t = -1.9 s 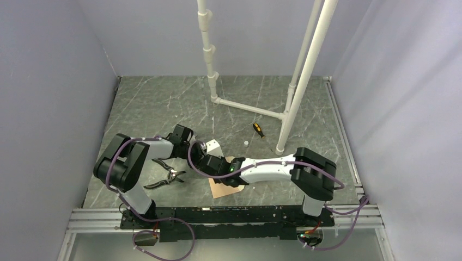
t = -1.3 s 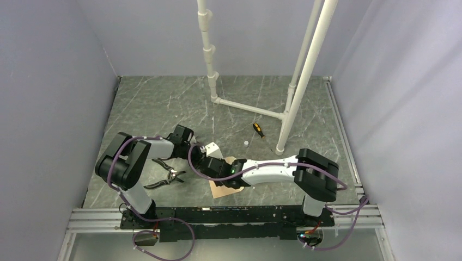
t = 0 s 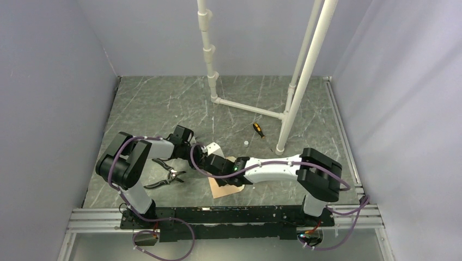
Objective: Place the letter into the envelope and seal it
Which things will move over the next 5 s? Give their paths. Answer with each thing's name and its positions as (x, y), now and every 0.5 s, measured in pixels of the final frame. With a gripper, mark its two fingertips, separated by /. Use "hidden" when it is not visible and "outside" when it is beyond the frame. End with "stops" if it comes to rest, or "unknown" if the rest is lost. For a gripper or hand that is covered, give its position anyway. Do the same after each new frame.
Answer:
robot's left gripper: (214, 168)/(214, 168) (214, 168)/(214, 168) (215, 168)/(215, 168) (214, 168)/(215, 168) (215, 168)/(215, 168) (215, 168)/(215, 168) (215, 168)/(215, 168) (215, 168)/(215, 168) (214, 168)/(214, 167) (207, 168)/(209, 167) (189, 162)/(192, 160)
robot's right gripper: (219, 178)/(222, 176) (218, 177)/(222, 175) (217, 176)/(220, 174) (217, 177)/(220, 175) (217, 174)/(220, 172) (218, 177)/(221, 175) (220, 174)/(224, 172) (223, 164)/(227, 163) (245, 162)/(249, 163) (231, 143)/(235, 144) (212, 150)/(215, 151)

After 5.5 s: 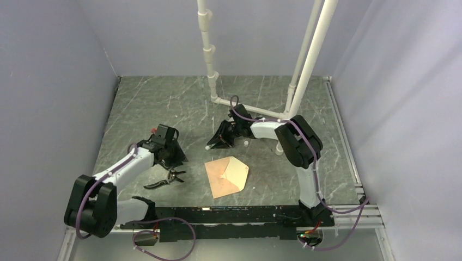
green and white glue stick: (213, 145) (211, 143) (207, 131) (205, 123) (200, 119) (199, 116) (203, 118) stops
robot's left gripper: (182, 163)/(186, 160) (186, 146)/(191, 143) (201, 135)/(206, 131) (199, 135)/(205, 131) (190, 112)/(198, 109) (193, 116)/(201, 113) (196, 121)/(204, 116) (196, 120)/(203, 116) (213, 159)/(214, 158) (208, 167)/(209, 166) (208, 167)/(209, 166)
robot's right gripper: (208, 145)/(211, 147) (208, 146)/(212, 151) (211, 145)/(218, 150) (219, 145)/(227, 148) (227, 149)/(236, 149) (236, 148)/(245, 148) (248, 159)/(256, 160) (253, 167)/(260, 167) (248, 170)/(253, 171) (236, 171)/(240, 170) (227, 173)/(231, 172)

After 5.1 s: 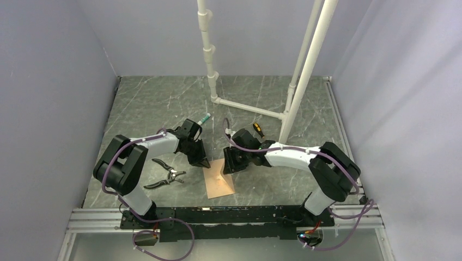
robot's right gripper: (224, 173)/(228, 171) (222, 176)/(226, 174) (220, 178)/(223, 176) (219, 178)/(222, 176) (221, 177)/(223, 176) (224, 177)/(226, 176) (225, 182)/(228, 181) (219, 176)/(222, 174) stops

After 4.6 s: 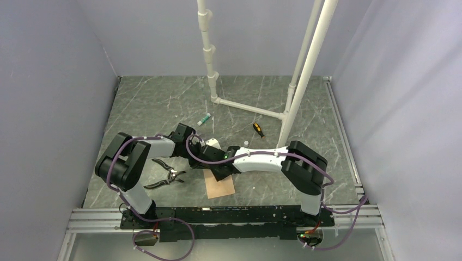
robot's right gripper: (219, 177)/(222, 175) (219, 177)/(223, 175) (221, 178)/(223, 176) (224, 183)/(227, 181) (232, 188)/(235, 186) (220, 168)/(221, 167) (216, 171)/(216, 171) (218, 174)/(219, 174) (222, 170)/(222, 170) (223, 168)/(223, 168) (218, 176)/(218, 175)

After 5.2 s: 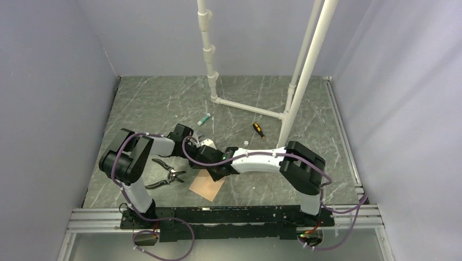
robot's left gripper: (213, 169)/(213, 169) (213, 170)/(213, 170) (213, 170)/(213, 170) (213, 169)/(213, 169) (203, 166)/(212, 161) (187, 175)/(203, 168) (193, 183)/(207, 179) (205, 180)/(210, 177) (204, 174)/(205, 174) (207, 174)/(207, 174) (209, 175)/(209, 174)
robot's right gripper: (216, 176)/(216, 176) (210, 180)/(211, 180) (208, 184)/(208, 184) (213, 190)/(213, 190) (221, 178)/(221, 177) (229, 173)/(229, 173) (228, 174)/(228, 174) (223, 172)/(223, 172) (217, 170)/(217, 170) (216, 174)/(217, 174) (216, 174)/(217, 174)

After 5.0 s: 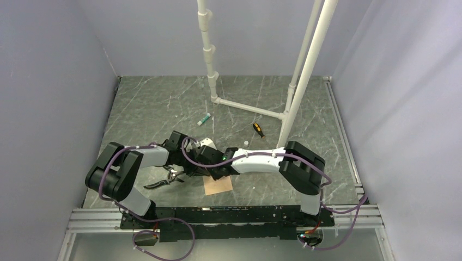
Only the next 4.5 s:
robot's left gripper: (209, 175)/(209, 174) (208, 175)/(208, 174) (208, 175)/(208, 174) (206, 173)/(206, 172) (196, 137)/(212, 132) (193, 118)/(207, 120) (198, 119)/(205, 121) (202, 122)/(203, 123) (204, 118)/(205, 118) (210, 114)/(210, 114)
robot's right gripper: (216, 174)/(217, 174) (218, 178)/(218, 178) (220, 182)/(220, 182) (227, 186)/(227, 185) (235, 149)/(237, 148) (241, 139)/(245, 139) (244, 130)/(247, 130) (241, 129)/(245, 129) (223, 123)/(233, 124) (212, 100)/(220, 103)

